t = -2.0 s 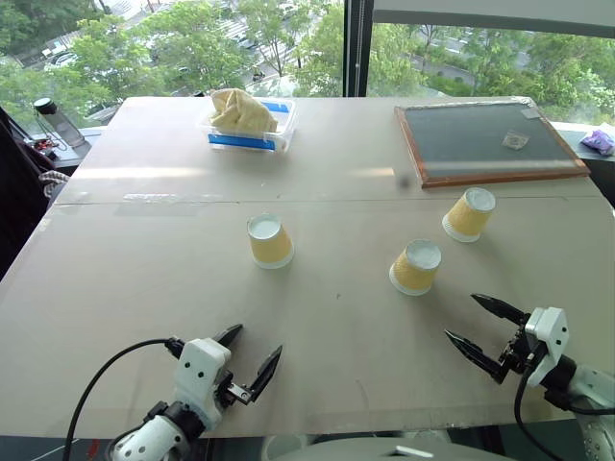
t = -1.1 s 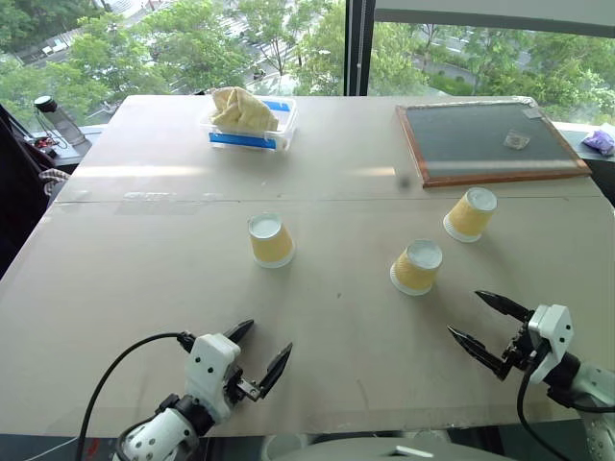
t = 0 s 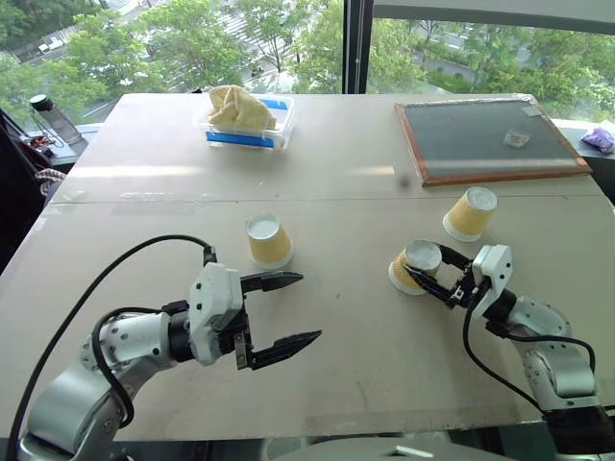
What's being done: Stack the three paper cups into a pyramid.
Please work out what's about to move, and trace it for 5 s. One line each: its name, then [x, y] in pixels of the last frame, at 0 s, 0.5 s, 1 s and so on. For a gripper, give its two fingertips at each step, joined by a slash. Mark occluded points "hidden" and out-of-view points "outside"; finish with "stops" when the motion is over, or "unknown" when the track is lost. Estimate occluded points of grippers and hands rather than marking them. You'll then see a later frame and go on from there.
yellow paper cup: [414, 267] [346, 228] [353, 222] [353, 222] [353, 222] [353, 222] [353, 222] [346, 223] stops
yellow paper cup: [470, 215] [470, 215] [470, 215] [476, 216] [484, 217] [484, 216] [467, 214] [399, 225] [387, 227] stops
left gripper: [304, 277]/[322, 331] [273, 260]/[304, 300] [266, 249]/[300, 281] [295, 229]/[327, 267] [323, 214]/[354, 256] [333, 208]/[362, 255] [322, 215]/[352, 257] [287, 237]/[323, 270] [282, 239]/[319, 271] [282, 238]/[320, 271] [243, 233]/[292, 253]
right gripper: [404, 266]/[430, 242] [331, 223]/[356, 204] [361, 239]/[388, 210] [416, 221]/[453, 197] [467, 187]/[515, 171] [467, 198]/[502, 192] [455, 199]/[487, 195] [382, 214]/[412, 200] [369, 218]/[398, 203] [361, 226]/[400, 203] [403, 270]/[430, 242]

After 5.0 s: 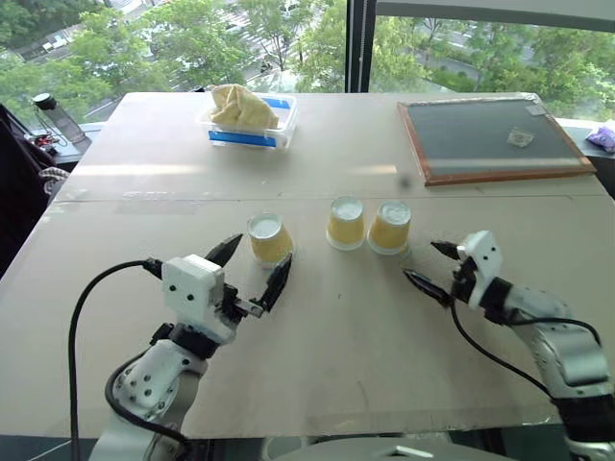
yellow paper cup: [270, 241] [272, 236] [276, 231] [276, 240] [275, 239] [277, 232] [346, 172] [368, 174] [374, 184] stops
left gripper: [243, 233]/[292, 253] [231, 217]/[276, 227] [245, 206]/[289, 220] [251, 200]/[294, 214] [258, 216]/[298, 230] [258, 214]/[293, 220] [334, 145]/[368, 164] [360, 143]/[391, 169] [366, 152]/[396, 179] [345, 173]/[375, 200] [306, 204]/[336, 231]
right gripper: [403, 270]/[430, 242] [403, 293]/[421, 248] [399, 289]/[419, 244] [396, 286]/[417, 241] [396, 288]/[417, 243] [395, 293]/[416, 248] [429, 267]/[465, 229] [445, 253]/[488, 216] [450, 243]/[499, 204] [451, 256]/[496, 216] [454, 281]/[491, 242]

